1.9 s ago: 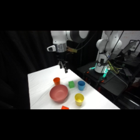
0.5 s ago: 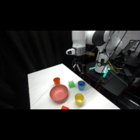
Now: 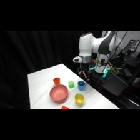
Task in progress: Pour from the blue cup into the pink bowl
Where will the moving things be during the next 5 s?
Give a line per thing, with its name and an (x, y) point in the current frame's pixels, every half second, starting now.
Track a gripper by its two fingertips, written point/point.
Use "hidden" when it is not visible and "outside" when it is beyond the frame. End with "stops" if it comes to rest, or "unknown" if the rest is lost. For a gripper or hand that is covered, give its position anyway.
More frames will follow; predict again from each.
blue cup: (81, 86) (81, 86) (81, 86) (80, 87) (79, 86) (74, 76) (69, 73) (66, 80) (63, 85) (62, 80) (61, 75)
gripper: (82, 78)/(88, 82) (82, 83)/(88, 88) (82, 87)/(87, 93) (82, 91)/(83, 92) (82, 91)/(82, 91) (77, 81)/(77, 81) (72, 78)/(73, 78) (67, 86)/(68, 87) (68, 88)/(69, 88) (68, 82)/(68, 81) (68, 74)/(68, 74)

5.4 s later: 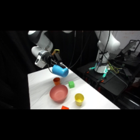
blue cup: (60, 71) (62, 73) (64, 75) (69, 76) (73, 77) (78, 78) (80, 82) (82, 87) (81, 87) stops
gripper: (66, 70)/(66, 69) (64, 72)/(64, 72) (69, 77)/(69, 77) (73, 80)/(73, 80) (76, 80)/(76, 81) (80, 82)/(80, 83) (83, 87)/(83, 87) (85, 91)/(85, 91) (81, 90)/(85, 93) (79, 85)/(86, 90) (78, 76)/(86, 81)

